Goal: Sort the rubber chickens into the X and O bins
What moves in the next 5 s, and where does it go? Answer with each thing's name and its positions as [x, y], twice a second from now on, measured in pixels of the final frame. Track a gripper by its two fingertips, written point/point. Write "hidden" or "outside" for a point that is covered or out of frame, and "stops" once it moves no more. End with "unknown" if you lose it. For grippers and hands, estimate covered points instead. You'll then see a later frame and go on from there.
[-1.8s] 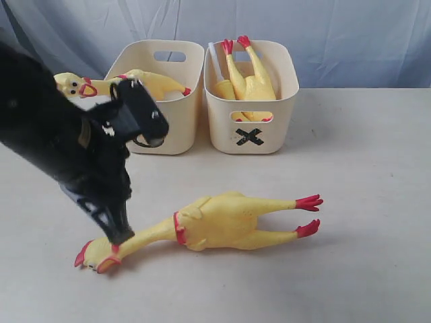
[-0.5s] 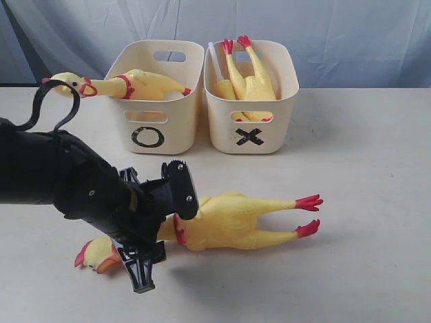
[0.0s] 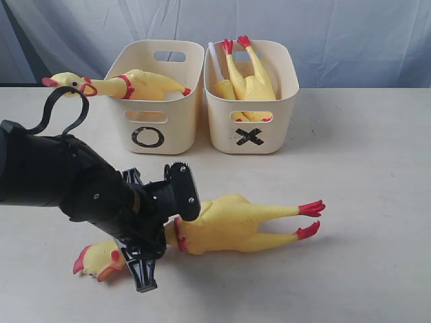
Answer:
yellow rubber chicken: [207, 231] [203, 233] [202, 140] [179, 92] [157, 43] [154, 40] [157, 37] [151, 32] [152, 39] [151, 52] [152, 58]
robot's left gripper: [160, 233]/[163, 250] [155, 237]/[160, 253] [157, 165]/[169, 176] [136, 66]/[153, 73] [127, 60]/[143, 62] [131, 67]/[145, 67] [135, 60]/[149, 61] [128, 54]/[142, 55] [129, 61]/[142, 63] [125, 70]/[139, 72] [130, 80]/[143, 81]

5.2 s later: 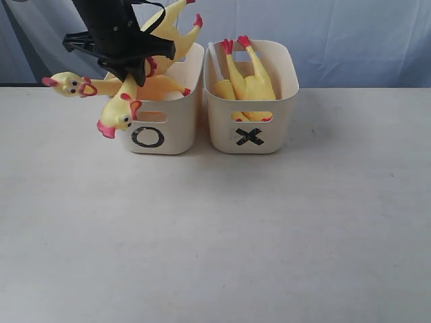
yellow rubber chicken: [154, 58] [150, 57] [149, 59] [150, 70] [153, 81] stops
robot's left gripper: [131, 81]/[144, 81] [127, 77]/[141, 77] [127, 84]/[140, 84] [120, 81]/[140, 82] [120, 81]/[142, 83] [113, 74]/[152, 77] [84, 36]/[124, 42] [66, 11]/[67, 11] outside outside outside

